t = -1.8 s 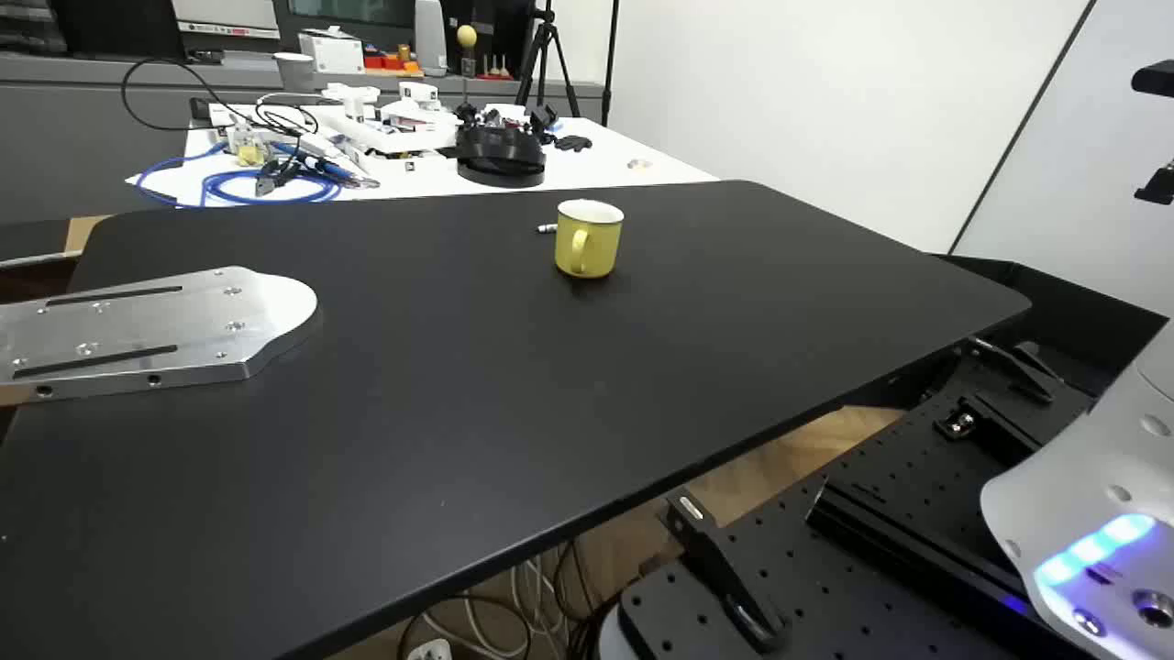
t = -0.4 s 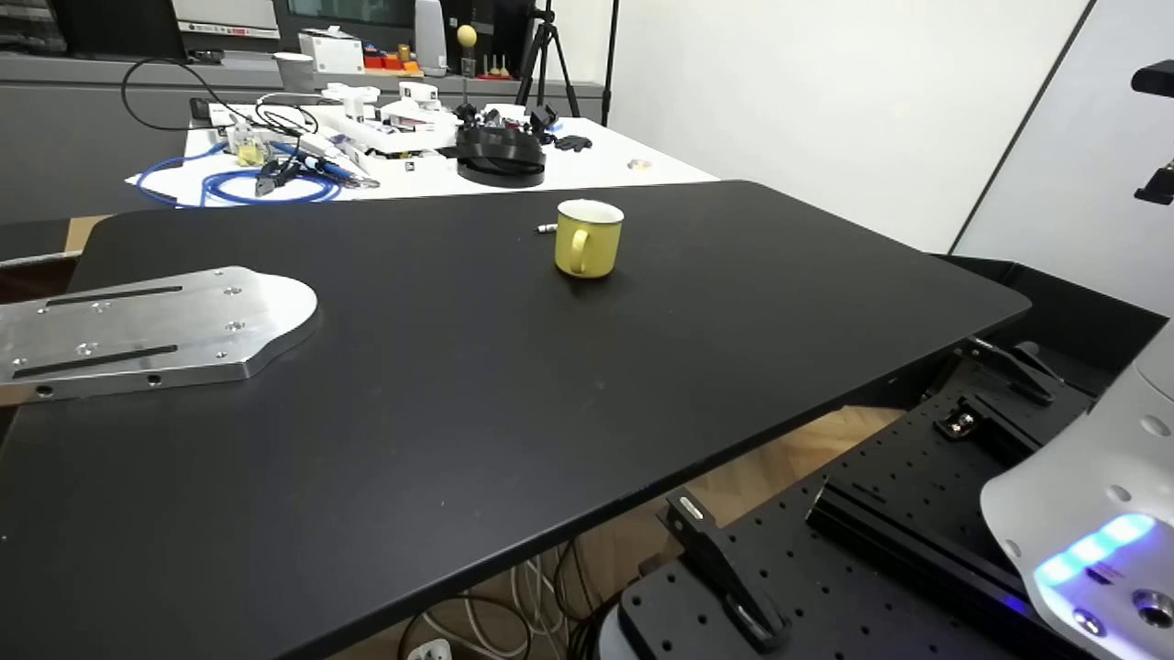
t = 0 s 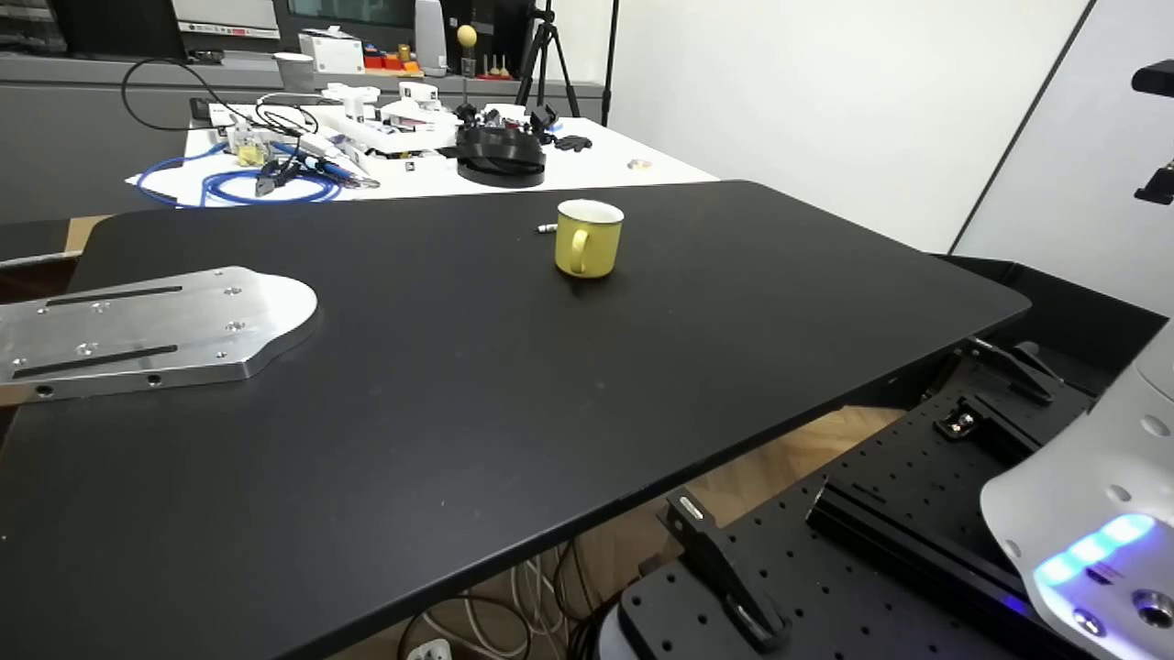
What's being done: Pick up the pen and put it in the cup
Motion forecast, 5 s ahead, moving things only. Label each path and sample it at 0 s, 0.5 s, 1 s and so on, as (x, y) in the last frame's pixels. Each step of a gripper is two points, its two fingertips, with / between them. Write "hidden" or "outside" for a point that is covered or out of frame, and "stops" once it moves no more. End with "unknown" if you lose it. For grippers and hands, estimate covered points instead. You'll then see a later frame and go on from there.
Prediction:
gripper: outside outside outside outside outside outside (614, 68)/(572, 55) (616, 145)/(576, 134) (613, 189)/(575, 173) (614, 210)/(577, 193) (613, 226)/(577, 210)

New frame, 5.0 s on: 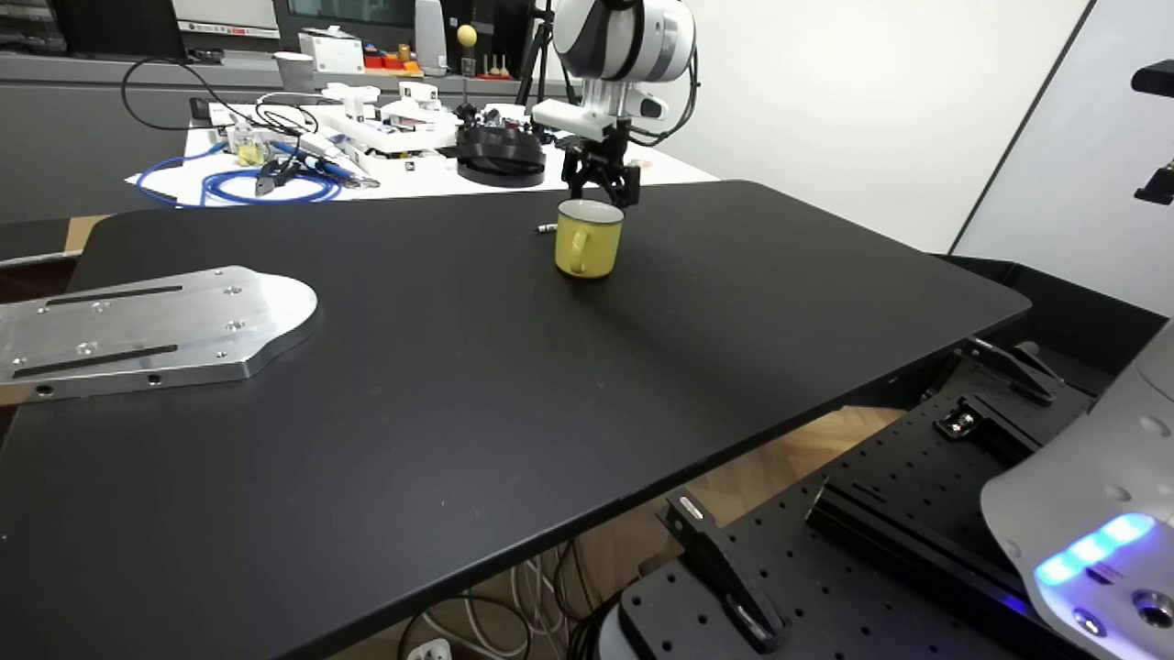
black and white pen: (574, 224) (574, 224) (581, 219) (589, 201) (603, 157) (616, 112) (624, 104) (626, 123) (618, 142) (611, 154) (610, 154)
gripper: (613, 226)/(577, 210) (606, 236)/(581, 224) (595, 229)/(589, 226) (603, 199)/(599, 197) (620, 130)/(615, 129) (634, 79)/(627, 80) (628, 83)/(621, 85) (638, 107)/(629, 109) (623, 134)/(614, 134) (621, 143)/(613, 143) (620, 143)/(612, 143)

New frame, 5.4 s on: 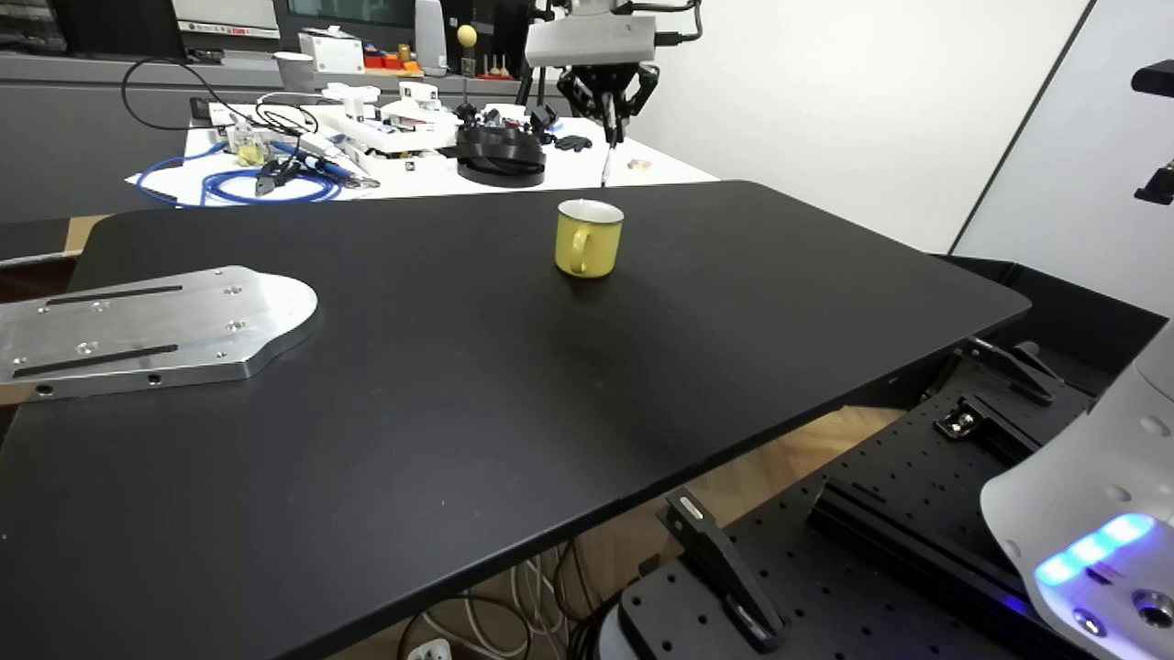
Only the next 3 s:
black and white pen: (609, 152) (602, 161) (597, 173) (592, 189) (594, 202) (598, 213) (591, 224)
gripper: (618, 137)/(610, 137) (610, 138)/(602, 138) (604, 149)/(596, 149) (599, 166)/(591, 166) (594, 184)/(586, 184) (605, 166)/(568, 165) (617, 121)/(558, 117)

